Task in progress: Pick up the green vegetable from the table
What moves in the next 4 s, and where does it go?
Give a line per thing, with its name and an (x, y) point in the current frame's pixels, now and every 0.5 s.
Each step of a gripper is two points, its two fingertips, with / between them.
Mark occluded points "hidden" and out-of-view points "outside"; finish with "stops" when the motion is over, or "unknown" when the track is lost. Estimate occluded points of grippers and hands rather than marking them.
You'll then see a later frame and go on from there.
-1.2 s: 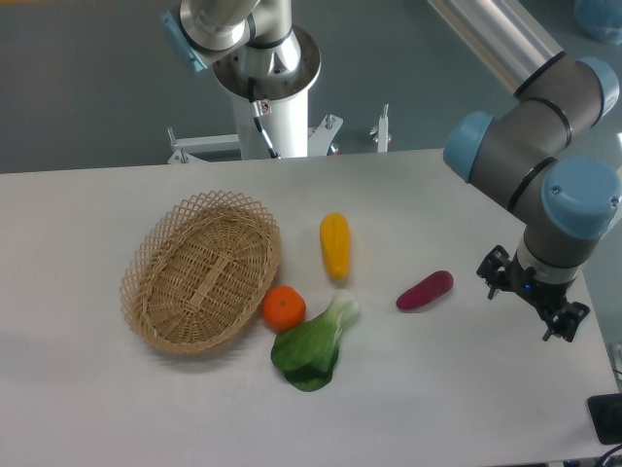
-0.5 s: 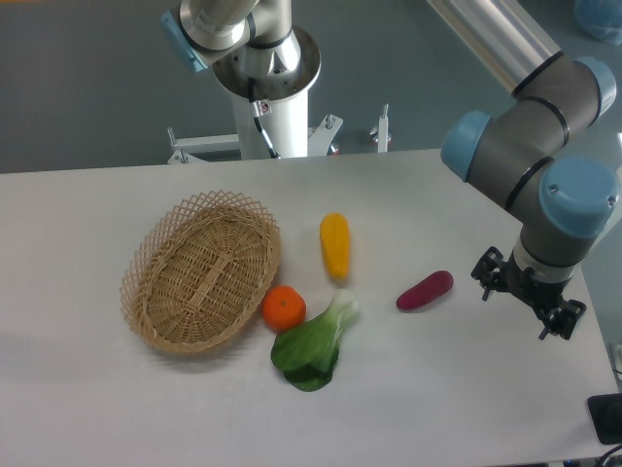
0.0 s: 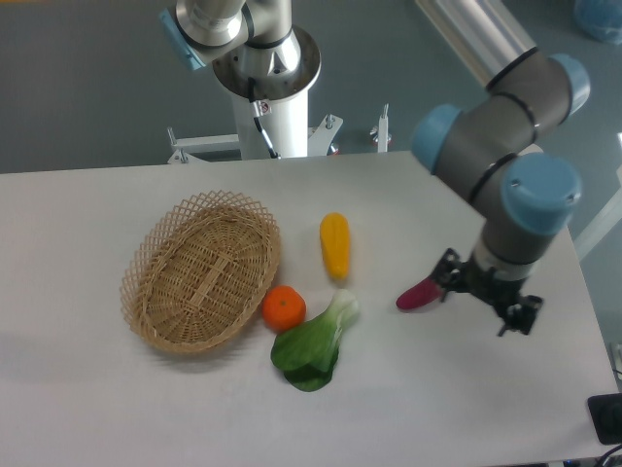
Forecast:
green bok choy: (314, 343) (314, 343) (314, 343) (313, 345) (311, 346) (310, 347) (327, 360) (382, 361) (448, 359)
gripper: (502, 328)/(449, 297) (415, 337)/(367, 305) (376, 335)/(333, 303) (364, 342)/(321, 313) (355, 337)/(313, 308) (330, 327)/(325, 323) (342, 337)/(340, 336) (396, 336)/(394, 335) (467, 331)/(465, 329)

